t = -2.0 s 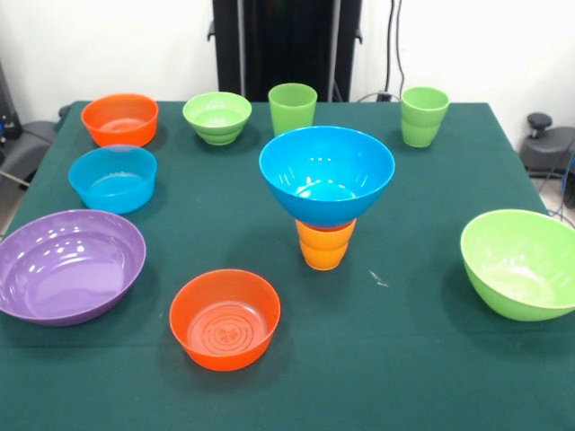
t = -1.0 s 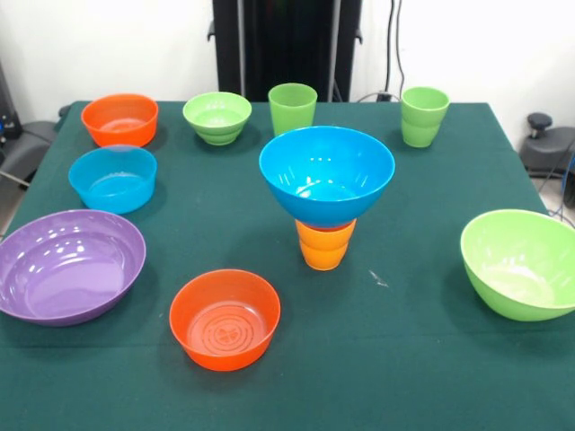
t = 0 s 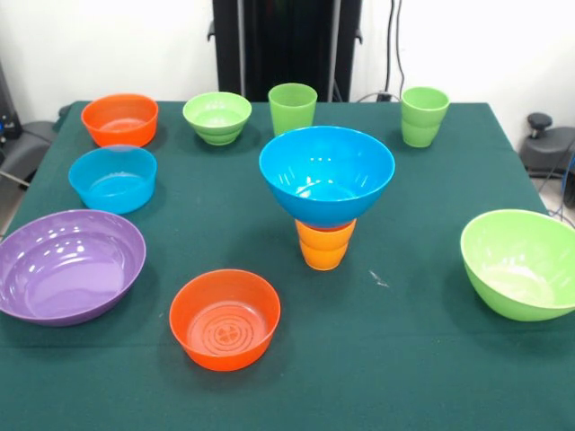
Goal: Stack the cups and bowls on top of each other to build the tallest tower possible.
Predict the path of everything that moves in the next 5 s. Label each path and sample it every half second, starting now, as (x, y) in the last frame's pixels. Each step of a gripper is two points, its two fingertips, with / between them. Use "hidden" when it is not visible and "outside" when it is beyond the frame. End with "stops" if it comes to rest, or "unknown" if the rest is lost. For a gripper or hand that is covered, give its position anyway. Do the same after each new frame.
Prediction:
gripper: outside outside outside outside outside outside outside outside outside/(148, 1) (199, 17)/(172, 29) (217, 56)/(191, 70)

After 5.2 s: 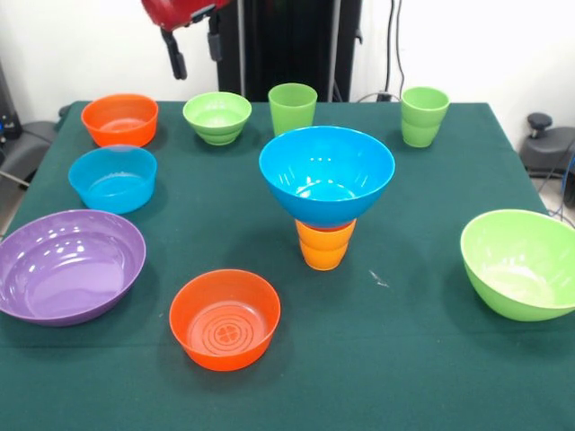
gripper: (218, 60)/(192, 74) (195, 73)/(169, 86) (196, 60)/(173, 73) (217, 62)/(196, 75) (229, 70)/(209, 84) (232, 72)/(212, 86) (237, 72)/(218, 87) (244, 73)/(226, 87) (248, 74)/(230, 88) (253, 76)/(235, 91) (271, 88)/(255, 103)

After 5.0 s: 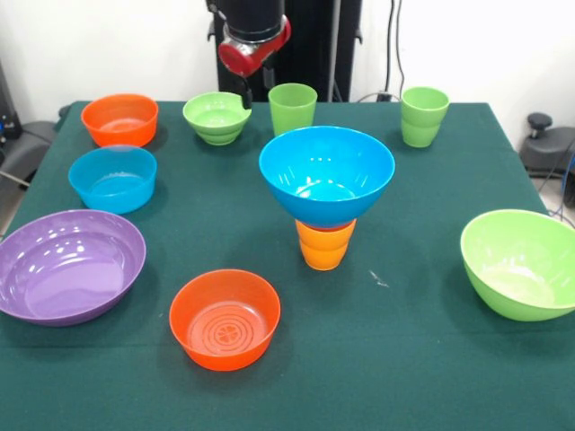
gripper: (271, 88)/(255, 103) (293, 95)/(279, 112) (298, 97)/(284, 113) (297, 96)/(283, 113) (298, 96)/(285, 113) (299, 94)/(286, 111) (294, 96)/(280, 112) (293, 99)/(278, 115) (291, 99)/(276, 115) (288, 103)/(273, 118) (286, 103)/(271, 117)

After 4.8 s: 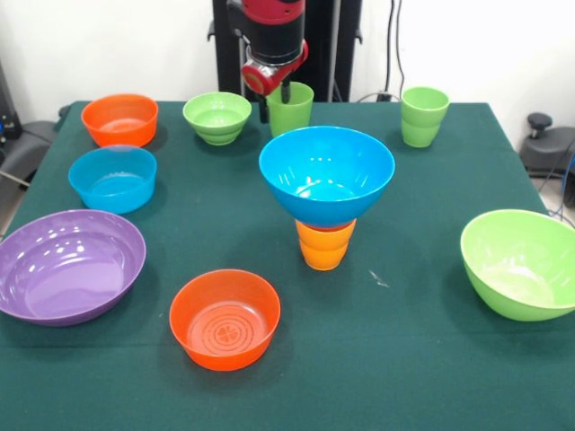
smooth green cup: (290, 110) (290, 110) (289, 108) (283, 102) (283, 104) (277, 102) (268, 101) (262, 94) (255, 76) (252, 59) (234, 55)
gripper: (287, 103)/(273, 118) (284, 101)/(269, 116) (275, 102)/(267, 110) (271, 105)/(271, 105) (271, 105)/(271, 105) (266, 103)/(266, 103) (254, 99)/(254, 99) (248, 95)/(248, 95) (241, 79)/(241, 79) (235, 61)/(235, 61) (217, 54)/(217, 54)

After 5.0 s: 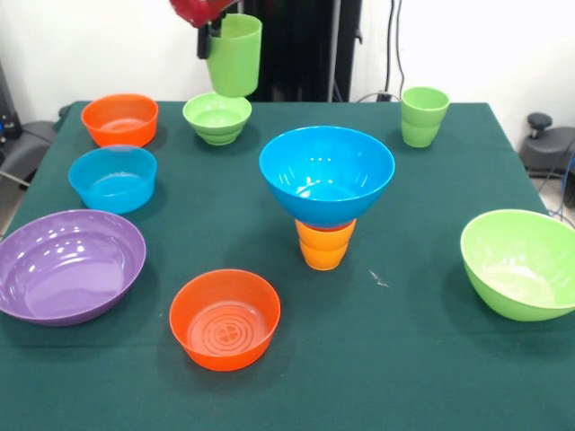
smooth green cup: (234, 55) (224, 50) (235, 55) (258, 64) (267, 65) (272, 65) (285, 67) (290, 83) (291, 104) (297, 109) (304, 112)
gripper: (214, 53)/(214, 53) (198, 47)/(198, 47) (210, 51)/(210, 51) (233, 58)/(233, 58) (238, 57)/(238, 57) (244, 57)/(244, 57) (255, 59)/(255, 59) (258, 74)/(258, 74) (260, 92)/(260, 92) (268, 97)/(268, 97) (273, 98)/(273, 98)

